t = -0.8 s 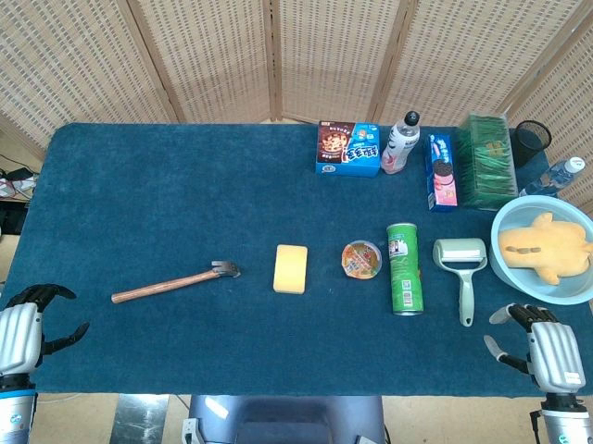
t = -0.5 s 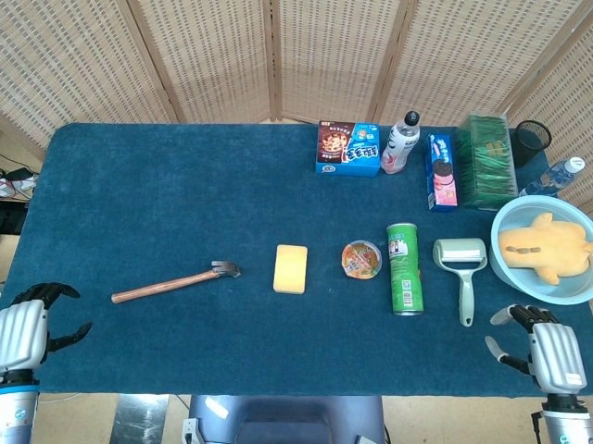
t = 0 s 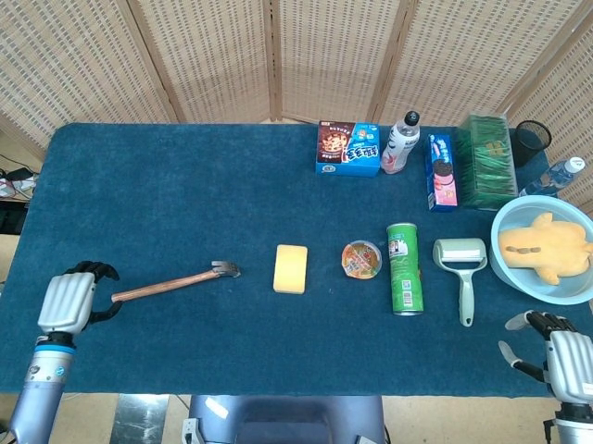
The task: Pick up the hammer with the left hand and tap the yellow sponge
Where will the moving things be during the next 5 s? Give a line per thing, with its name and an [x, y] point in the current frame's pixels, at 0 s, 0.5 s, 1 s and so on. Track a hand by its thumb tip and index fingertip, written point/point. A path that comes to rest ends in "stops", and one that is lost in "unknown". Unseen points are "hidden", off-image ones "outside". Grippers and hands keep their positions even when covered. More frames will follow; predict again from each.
wooden-handled claw hammer: [177, 282] [177, 282] [177, 282] [177, 282] [177, 282] [178, 282] [180, 276] [184, 271] [202, 264] [225, 264] [230, 262]
left robot hand: [121, 302]/[119, 278] [160, 298]/[161, 270] [179, 298]/[182, 267] [183, 294]/[188, 266] [186, 293]/[192, 270] [189, 289]/[194, 271] [195, 281]/[201, 269] [199, 277]/[206, 266] [214, 272]/[222, 260] [236, 272]/[244, 261] [241, 269]/[248, 258]
right robot hand: [500, 342]/[506, 327] [507, 343]/[514, 327] [513, 344]/[519, 328] [516, 344]/[523, 329] [518, 345]/[524, 330] [520, 349]/[527, 333] [522, 352]/[530, 337] [521, 353]/[529, 338] [522, 354]/[530, 339] [529, 357]/[537, 342] [531, 358]/[539, 343]

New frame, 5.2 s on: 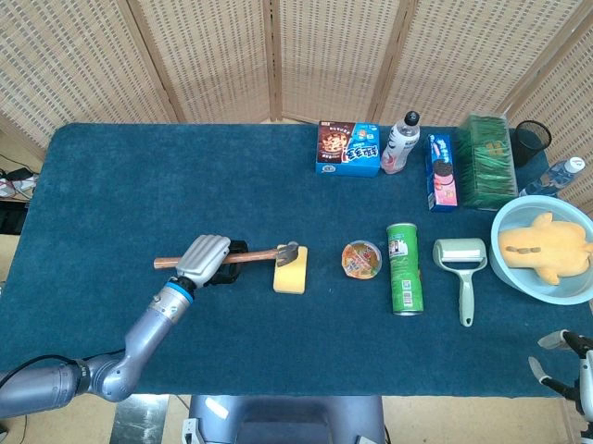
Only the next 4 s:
wooden-handled claw hammer: [228, 258] [222, 266] [222, 266] [232, 268] [227, 268] [191, 273] [162, 278] [178, 278] [182, 281]
left robot hand: [239, 265]/[245, 254] [235, 272]/[239, 261] [234, 271]/[238, 261] [245, 275]/[247, 265] [239, 273]/[242, 262] [201, 278]/[205, 265] [171, 282]/[174, 267] [188, 284]/[194, 253] [173, 289]/[166, 233]
right robot hand: [530, 358]/[538, 343] [529, 357]/[537, 343] [528, 358]/[536, 344] [533, 360]/[542, 345] [534, 361]/[543, 346] [520, 356]/[528, 340] [512, 353]/[519, 337] [520, 355]/[528, 340] [512, 347]/[519, 332]

